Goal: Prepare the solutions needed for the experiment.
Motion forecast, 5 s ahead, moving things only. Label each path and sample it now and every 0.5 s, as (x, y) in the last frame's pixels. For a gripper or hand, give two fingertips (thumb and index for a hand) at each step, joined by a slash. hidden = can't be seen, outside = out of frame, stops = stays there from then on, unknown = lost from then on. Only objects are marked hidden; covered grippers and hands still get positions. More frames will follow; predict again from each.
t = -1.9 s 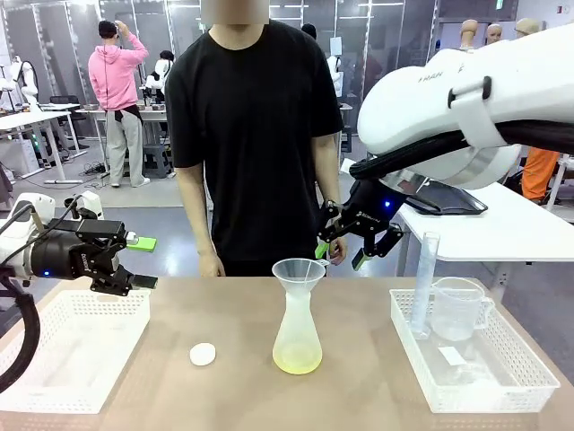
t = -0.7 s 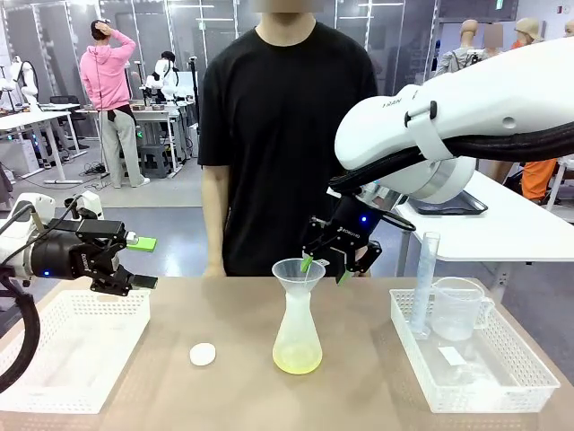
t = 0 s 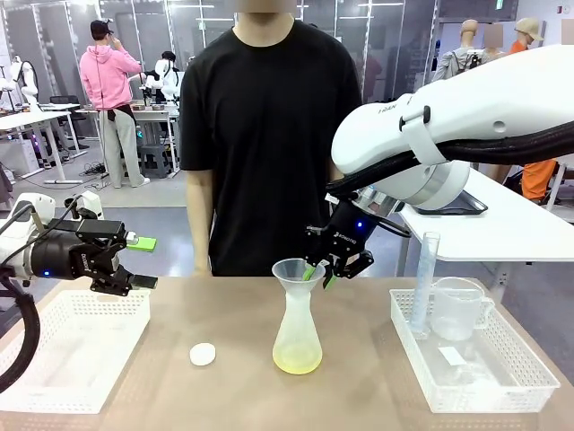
clear plastic funnel: (299, 282) (298, 282) (296, 280) (290, 269) (295, 257) (309, 247) (350, 241) (392, 235) (424, 238) (440, 253) (456, 268)
conical flask with yellow liquid: (298, 333) (298, 333) (298, 333) (298, 333) (298, 333) (298, 333) (298, 333) (298, 333) (295, 329) (289, 319) (282, 309)
hand on the left: (212, 289)/(205, 298) (209, 290)/(203, 299) (210, 290)/(204, 299) (211, 290)/(205, 299) (211, 290)/(205, 299) (216, 288)/(209, 298) (240, 280)/(231, 295) (264, 272)/(253, 291) (278, 266)/(269, 289) (276, 264)/(274, 287) (275, 262)/(280, 286)
hand on the right: (343, 274)/(346, 282) (340, 274)/(343, 282) (341, 274)/(345, 282) (342, 275)/(347, 283) (342, 276)/(347, 283) (341, 276)/(346, 283) (341, 275)/(347, 281) (341, 275)/(348, 280) (341, 272)/(347, 276) (340, 264)/(345, 269) (340, 256)/(343, 262)
robot's right gripper: (321, 287)/(308, 281) (313, 287)/(313, 286) (313, 287)/(312, 287) (304, 278)/(303, 277) (311, 270)/(310, 269) (323, 251)/(322, 250) (332, 234)/(331, 233) (389, 232)/(387, 231) (466, 258)/(464, 256) (484, 267)/(482, 265) (483, 269)/(482, 268)

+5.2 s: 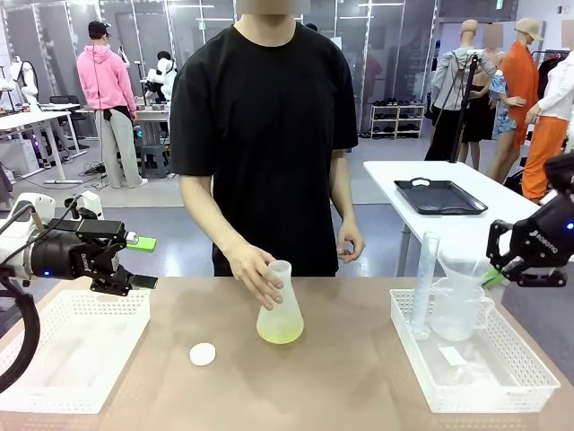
clear plastic funnel: (463, 274) (457, 314) (457, 333) (456, 338) (466, 349) (473, 356) (474, 356) stops
conical flask with yellow liquid: (280, 304) (271, 312) (271, 312) (268, 283) (270, 281) (272, 281) (274, 282) (274, 283) (274, 294) (270, 312) (267, 330)
white screw cap: (203, 354) (203, 354) (210, 340) (265, 242) (266, 242) (266, 244) (267, 245) (270, 246) (270, 256) (268, 274) (265, 292)
hand on the left: (274, 261)/(283, 286) (258, 274)/(256, 298) (222, 329)/(212, 348) (263, 232)/(263, 248) (267, 231)/(268, 247) (269, 230)/(268, 249) (273, 233)/(268, 251) (276, 238)/(273, 256) (270, 245)/(268, 267) (263, 253)/(260, 268) (255, 261)/(252, 268)
hand on the right: (340, 252)/(343, 260) (296, 267)/(302, 277) (274, 269)/(270, 299) (273, 244)/(265, 267) (273, 243)/(264, 265) (274, 243)/(264, 265) (275, 243)/(266, 265) (276, 243)/(269, 265) (281, 247)/(291, 268) (297, 251)/(304, 266) (314, 254)/(318, 263)
robot's right gripper: (482, 284)/(481, 283) (475, 317)/(473, 316) (472, 332)/(471, 331) (476, 336)/(463, 327) (482, 340)/(458, 323) (483, 340)/(459, 322) (482, 340)/(458, 322) (482, 338)/(458, 321) (459, 290)/(437, 268) (438, 250)/(425, 219) (432, 258)/(431, 225)

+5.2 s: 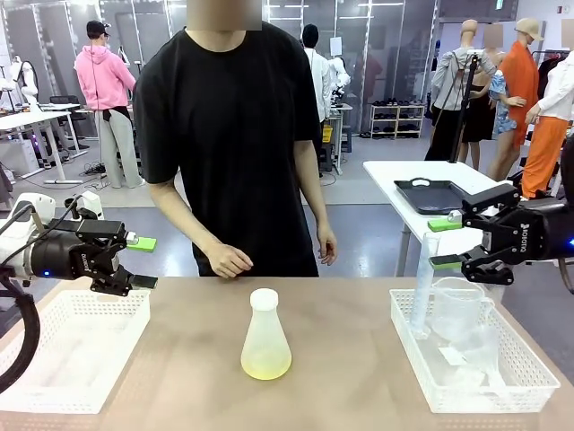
clear plastic funnel: (478, 356) (478, 356) (478, 356) (478, 356) (474, 346) (446, 270) (436, 208) (443, 187) stops
white perforated basket: (472, 351) (472, 351) (472, 351) (472, 351) (470, 344) (439, 273) (428, 212) (435, 188) stops
clear graduated cylinder: (424, 286) (424, 286) (424, 286) (424, 286) (423, 281) (405, 226) (403, 179) (414, 161) (425, 165) stops
clear measuring cup with handle: (458, 309) (458, 309) (458, 309) (458, 309) (457, 305) (434, 246) (426, 195) (433, 174) (440, 177) stops
hand on the left: (252, 264)/(248, 268) (274, 257)/(272, 261) (366, 303)/(370, 311) (459, 349)/(468, 360) (483, 362)/(494, 378) (441, 283)/(448, 295) (430, 216)/(435, 224) (444, 184)/(447, 191) (454, 189)/(456, 196) (454, 220)/(472, 235) (454, 220)/(472, 235)
hand on the right: (321, 256)/(324, 262) (322, 247)/(324, 254) (357, 257)/(363, 266) (393, 267)/(402, 278) (410, 273)/(422, 281) (398, 229)/(415, 231) (394, 184)/(410, 184) (404, 163)/(418, 165) (412, 169)/(422, 168) outside outside
robot's left gripper: (156, 248)/(158, 281) (156, 248)/(158, 281) (156, 248)/(158, 281) (174, 247)/(177, 277) (202, 257)/(205, 266) (207, 269)/(210, 263) (207, 269)/(210, 263) (208, 281)/(214, 266) (222, 298)/(230, 269) (229, 301)/(235, 272) (237, 317)/(245, 288)

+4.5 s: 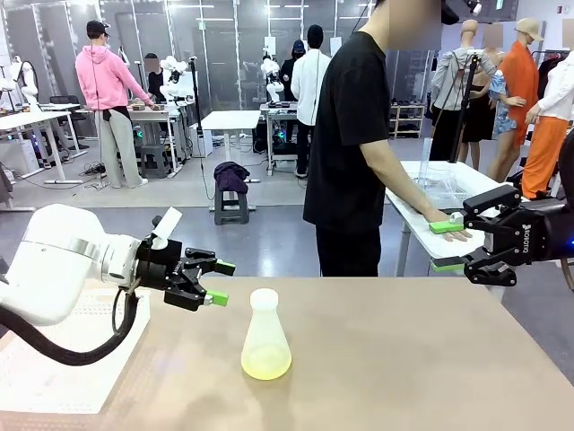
robot's left gripper: (229, 301)/(235, 272) (237, 317)/(245, 288) (243, 327)/(252, 300) (248, 330)/(259, 303) (257, 333)/(268, 307) (276, 335)/(286, 308) (284, 333)/(291, 314) (287, 325)/(289, 320) (285, 322)/(288, 313) (288, 317)/(289, 313) (290, 316)/(292, 310)

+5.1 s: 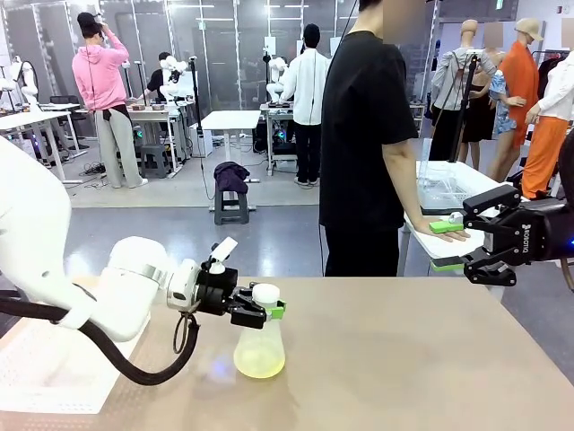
conical flask with yellow liquid: (261, 334) (207, 305) (153, 277) (89, 272) (66, 283) (66, 300) (71, 319) (74, 330) (78, 334) stops
white screw cap: (265, 294) (206, 264) (147, 235) (76, 230) (51, 241) (52, 260) (59, 279) (62, 291) (65, 297) stops
robot's left gripper: (290, 315)/(292, 309) (263, 287)/(267, 281) (189, 253)/(192, 247) (106, 246)/(109, 239) (82, 253)/(84, 247) (83, 273)/(85, 267) (90, 292)/(92, 286) (92, 305)/(94, 298) (86, 315)/(93, 295) (80, 318)/(89, 294) (80, 318)/(89, 294)

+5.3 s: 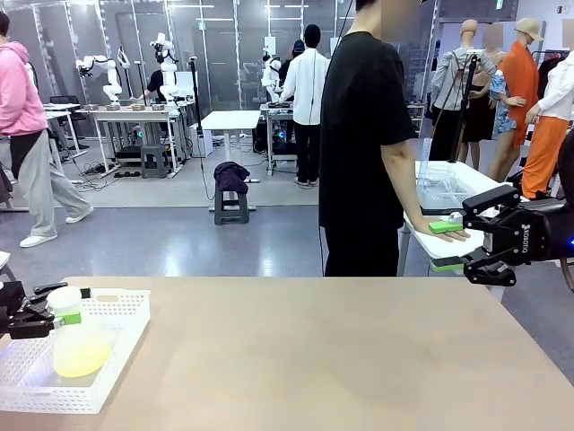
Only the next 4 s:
robot's left gripper: (80, 318)/(89, 294) (80, 319)/(89, 294) (55, 320)/(65, 293) (16, 290)/(24, 263) (27, 240)/(41, 219) (100, 218)/(118, 229) (118, 214)/(130, 247) (110, 215)/(124, 251) (111, 215)/(125, 251)

